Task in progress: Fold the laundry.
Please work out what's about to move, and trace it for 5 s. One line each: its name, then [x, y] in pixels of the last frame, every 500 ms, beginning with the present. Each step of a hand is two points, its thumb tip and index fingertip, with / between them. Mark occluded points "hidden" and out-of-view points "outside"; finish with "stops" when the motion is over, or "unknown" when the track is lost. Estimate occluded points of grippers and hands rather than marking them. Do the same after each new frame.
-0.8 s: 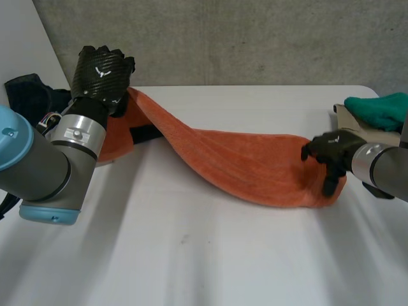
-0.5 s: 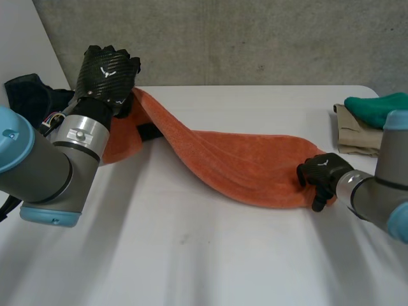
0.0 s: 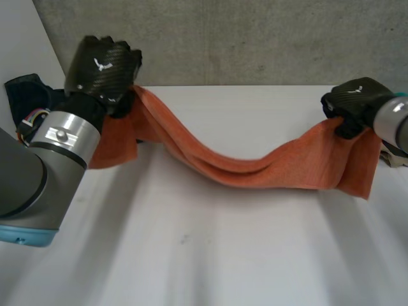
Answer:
orange towel: [233, 156] [226, 174] [225, 174] [229, 177] [235, 180] [219, 117] [210, 160] [212, 160] [212, 169] [215, 161] [219, 152]
left robot hand: [132, 94]/[136, 80] [145, 128]/[151, 115] [143, 128]/[149, 115] [126, 136]/[134, 122] [105, 147]/[115, 132] [112, 114]/[119, 99] [130, 147]/[136, 133] [127, 145]/[134, 131] [106, 177]/[115, 163] [113, 176]/[122, 163] [121, 175]/[129, 163]
right robot hand: [340, 132]/[330, 117] [319, 166]/[303, 124] [307, 190]/[293, 167] [327, 186]/[310, 169] [354, 175]/[333, 159] [329, 134]/[316, 118] [300, 185]/[288, 173] [300, 183]/[291, 176] [363, 175]/[348, 161] [351, 177]/[339, 163] [340, 178]/[330, 166]

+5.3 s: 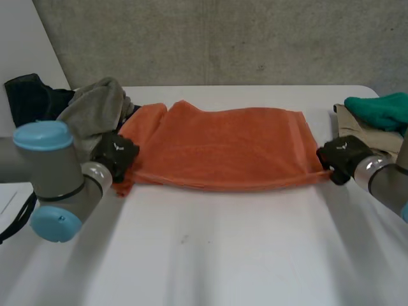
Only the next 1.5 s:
orange towel: [221, 147] [224, 149] [234, 157] [242, 162]
left robot hand: [125, 175]/[133, 163] [101, 177]/[112, 160] [91, 185]/[107, 163] [99, 198]/[114, 177]
right robot hand: [333, 178]/[325, 168] [362, 175]/[353, 162] [382, 178]/[367, 163] [381, 187]/[363, 170]

